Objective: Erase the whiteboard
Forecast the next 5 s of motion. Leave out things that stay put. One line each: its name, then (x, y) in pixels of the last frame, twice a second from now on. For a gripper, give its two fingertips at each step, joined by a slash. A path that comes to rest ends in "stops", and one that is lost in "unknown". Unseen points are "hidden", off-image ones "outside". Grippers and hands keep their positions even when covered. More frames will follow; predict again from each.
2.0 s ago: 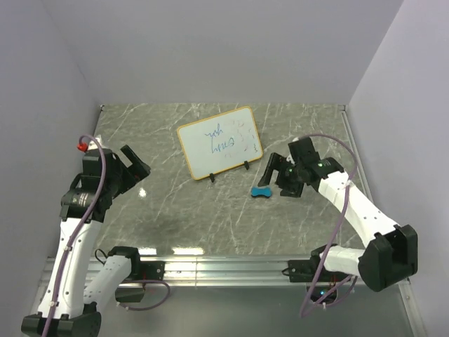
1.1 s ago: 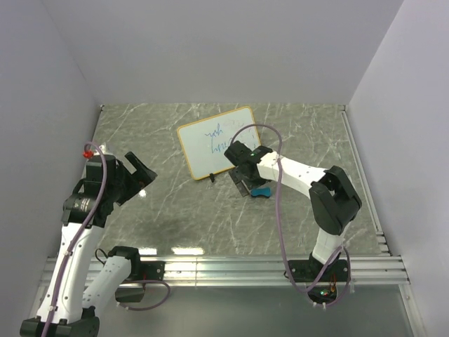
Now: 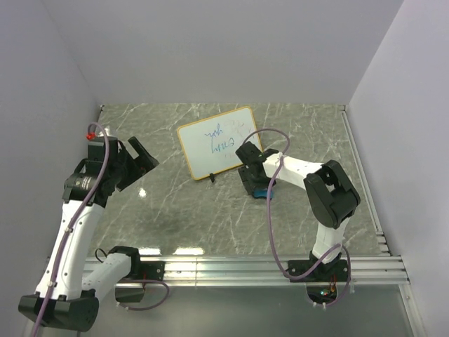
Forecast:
blue bone-shaped eraser: (263, 193) (268, 193) (268, 193) (268, 193) (268, 193) (268, 192) (265, 185) (253, 159) (242, 150) (231, 134) (209, 133)
robot's left gripper: (136, 177)/(156, 161) (138, 175)/(159, 160) (132, 183)/(154, 168) (133, 186)/(154, 171) (133, 188)/(153, 173) (134, 187)/(155, 172) (140, 178)/(160, 164) (163, 154)/(179, 144) (176, 145)/(182, 141) (180, 142)/(184, 138) (184, 138)/(186, 136)
robot's right gripper: (253, 193)/(267, 188) (272, 177)/(281, 181) (264, 163)/(285, 169) (269, 197)/(290, 198) (264, 192)/(285, 192) (260, 192)/(273, 191) (265, 190)/(271, 189) (247, 149)/(253, 149) (237, 143)/(243, 144) (225, 125)/(231, 127) (196, 130)/(202, 131)

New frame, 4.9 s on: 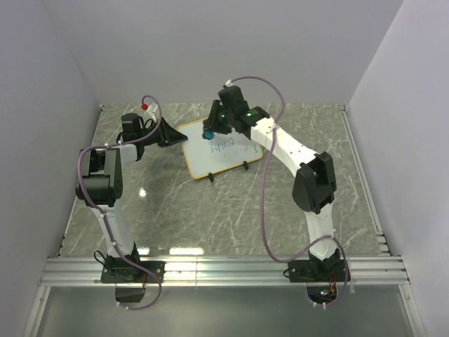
blue bone-shaped eraser: (209, 133) (206, 138) (239, 130) (227, 127) (221, 130) (230, 131) (218, 139) (202, 139) (204, 141) (220, 150) (256, 138)
robot's left gripper: (184, 138)/(186, 137) (185, 134)/(186, 134) (187, 133)/(189, 132) (189, 133)/(191, 133) (190, 133)/(192, 133) (193, 132)/(194, 131) (191, 135)/(193, 134) stops
robot's right gripper: (204, 128)/(210, 130) (194, 138)/(200, 139) (238, 123)/(244, 125) (233, 118)/(239, 119) (218, 125)/(223, 126) (258, 127)/(264, 129) (227, 133)/(233, 134) (199, 134)/(204, 135) (204, 138)/(209, 139) (216, 146)/(221, 146) (261, 133)/(266, 135)

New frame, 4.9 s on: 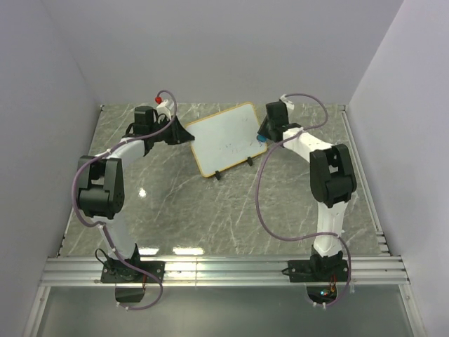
yellow-framed whiteboard: (227, 140) (226, 140) (225, 139) (224, 139) (224, 139) (223, 137) (222, 136) (221, 135) stops
blue bone-shaped eraser: (262, 136) (241, 143) (224, 149) (217, 150) (234, 150) (252, 141) (254, 138) (229, 148) (234, 145) (246, 134) (241, 109)
robot's right gripper: (260, 131)/(265, 134) (236, 139)/(241, 141) (218, 147)/(224, 149) (212, 146)/(217, 147) (231, 148)/(236, 150) (251, 133)/(256, 135) (254, 133)/(258, 137) (226, 141)/(230, 144) (224, 145)/(228, 148) (246, 131)/(249, 135) (243, 108)/(246, 112)

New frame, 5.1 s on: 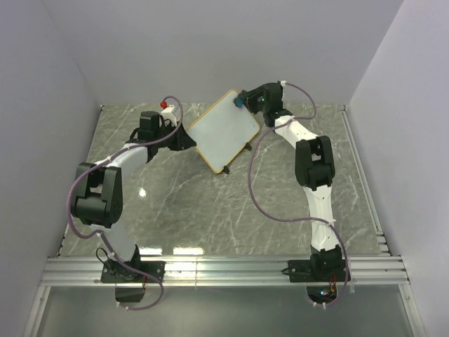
blue bone-shaped eraser: (239, 101) (229, 109) (238, 123) (233, 107) (233, 104) (245, 125) (249, 127) (254, 129) (252, 122) (260, 119) (264, 124)
robot's left gripper: (193, 144)/(196, 144) (194, 144)/(196, 144) (195, 143)/(197, 144) (196, 143)/(198, 143) (196, 143)/(198, 144) (198, 145)/(200, 146) (200, 145)/(203, 146) (206, 154)/(207, 154) (207, 159)/(207, 159) (193, 162)/(200, 163) (177, 135)/(183, 135)
robot's right gripper: (239, 96)/(241, 101) (229, 104)/(231, 108) (241, 125)/(244, 129) (232, 97)/(235, 102) (232, 100)/(235, 104) (250, 130)/(254, 134) (246, 110)/(249, 114) (255, 126)/(257, 130) (253, 119)/(255, 123) (261, 114)/(263, 119) (266, 119)/(269, 124)

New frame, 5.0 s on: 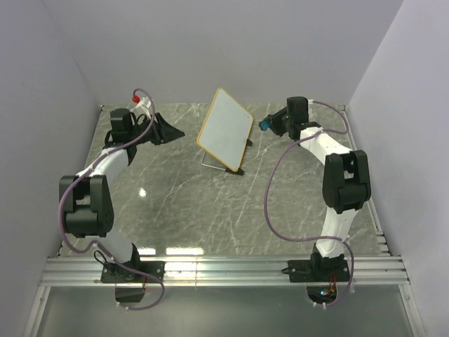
yellow-framed whiteboard: (225, 129) (225, 129) (225, 130) (225, 129) (226, 130) (231, 135) (231, 141) stops
blue bone-shaped eraser: (265, 124) (267, 134) (273, 139) (274, 140) (275, 140) (272, 130) (261, 108) (266, 119) (255, 121) (271, 127) (264, 139)
robot's left gripper: (178, 134)/(184, 133) (199, 112)/(204, 112) (206, 116)/(212, 117) (193, 111)/(200, 111) (208, 117)/(215, 118) (221, 132)/(222, 132) stops
robot's right gripper: (266, 119)/(269, 124) (269, 129)/(271, 133) (275, 134)/(277, 138) (275, 134)/(278, 139) (277, 135)/(280, 140) (272, 121)/(274, 126) (258, 104)/(260, 108) (268, 112)/(269, 116) (257, 117)/(259, 121) (273, 124)/(276, 127) (265, 131)/(269, 135)

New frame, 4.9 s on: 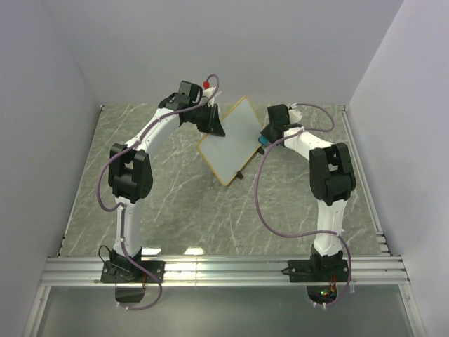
blue bone-shaped eraser: (264, 140) (265, 132) (265, 131) (263, 132) (264, 140) (264, 128) (250, 141) (245, 155) (261, 146) (273, 156) (282, 174)
robot's left gripper: (224, 135)/(224, 135) (223, 135)/(224, 135) (224, 135)/(224, 135) (224, 135)/(225, 135) (225, 135)/(226, 135) (224, 136)/(225, 136) (226, 134)/(226, 134) (226, 133)/(226, 133) (215, 142)/(226, 143) (208, 141)/(227, 143) (192, 114)/(215, 114)
robot's right gripper: (265, 134)/(269, 137) (268, 126)/(272, 130) (267, 125)/(271, 129) (264, 122)/(267, 125) (265, 137)/(269, 141) (265, 122)/(268, 125) (246, 134)/(250, 138) (248, 158)/(251, 162) (256, 133)/(259, 137) (273, 149)/(277, 153) (270, 161)/(286, 175)

